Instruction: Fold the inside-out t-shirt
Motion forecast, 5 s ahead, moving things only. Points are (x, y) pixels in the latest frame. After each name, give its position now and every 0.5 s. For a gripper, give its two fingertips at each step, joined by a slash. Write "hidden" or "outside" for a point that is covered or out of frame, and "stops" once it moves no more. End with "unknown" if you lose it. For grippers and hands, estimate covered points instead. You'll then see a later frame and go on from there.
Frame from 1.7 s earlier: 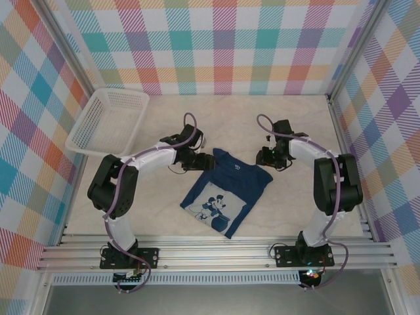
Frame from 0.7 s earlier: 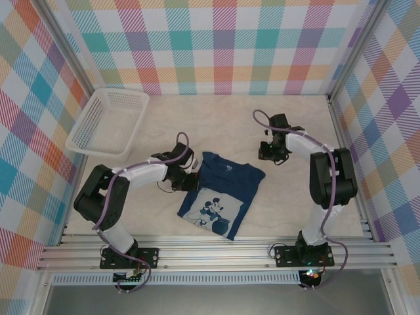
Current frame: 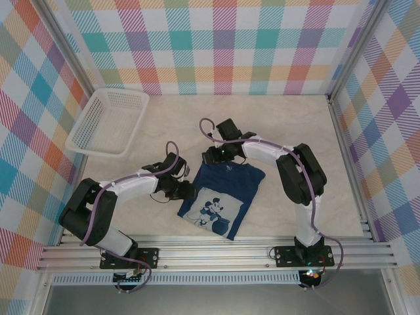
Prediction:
navy t-shirt with Mickey Mouse print: (221, 194) (221, 194) (215, 195) (213, 196) (219, 196) (221, 196) (222, 196) (222, 196) (222, 196) (221, 180) (220, 145)
robot's left gripper: (186, 196)/(192, 195) (188, 201)/(191, 201) (183, 202)/(183, 202) (182, 190)/(193, 188) (199, 197)/(209, 196) (191, 172)/(204, 170) (186, 170)/(200, 166) (193, 170)/(204, 167) (198, 170)/(202, 169) (199, 166)/(200, 166) (196, 108)/(197, 108)
robot's right gripper: (207, 160)/(211, 159) (209, 147)/(209, 147) (212, 152)/(218, 151) (230, 177)/(239, 177) (231, 174)/(240, 175) (236, 156)/(247, 155) (238, 161)/(251, 162) (233, 164)/(244, 166) (233, 164)/(240, 166) (233, 162)/(234, 162) (236, 105)/(237, 105)

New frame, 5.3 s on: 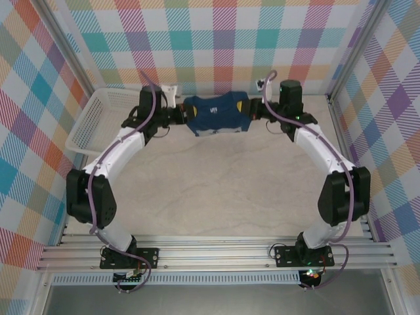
navy t-shirt with Mickey Mouse print: (218, 114) (225, 169) (225, 171) (225, 172) (224, 173) (224, 173) (224, 173) (224, 174) (223, 175) (233, 160) (251, 136)
robot's left gripper: (195, 111)/(196, 111) (203, 162)/(204, 162) (200, 167)/(202, 167) (180, 162)/(196, 160) (203, 176)/(216, 174) (187, 182)/(202, 180) (198, 178)/(206, 177) (203, 188)/(210, 187) (194, 185)/(206, 184) (174, 171)/(187, 167) (170, 172)/(184, 168)
robot's right gripper: (239, 105)/(240, 105) (246, 158)/(247, 158) (244, 158)/(244, 158) (248, 152)/(256, 153) (234, 167)/(240, 168) (236, 172)/(243, 173) (237, 165)/(243, 165) (238, 173)/(244, 174) (243, 167)/(254, 170) (236, 173)/(238, 173) (267, 135)/(268, 135)

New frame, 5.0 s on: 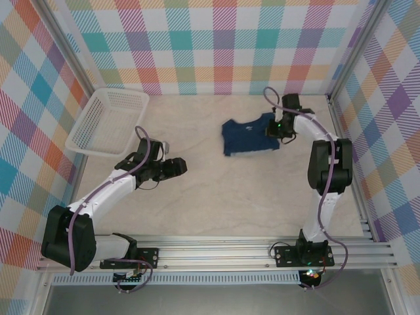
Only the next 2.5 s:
navy t-shirt with Mickey Mouse print: (251, 136) (287, 125) stops
robot's left gripper: (170, 172)/(184, 167) (171, 174)/(185, 169) (162, 162)/(180, 157) (127, 155)/(151, 149) (130, 157)/(152, 155) (132, 156)/(154, 154)
robot's right gripper: (268, 134)/(269, 134) (304, 119)/(307, 118) (299, 123)/(315, 123) (287, 161)/(311, 166) (281, 153)/(303, 155) (279, 153)/(301, 154)

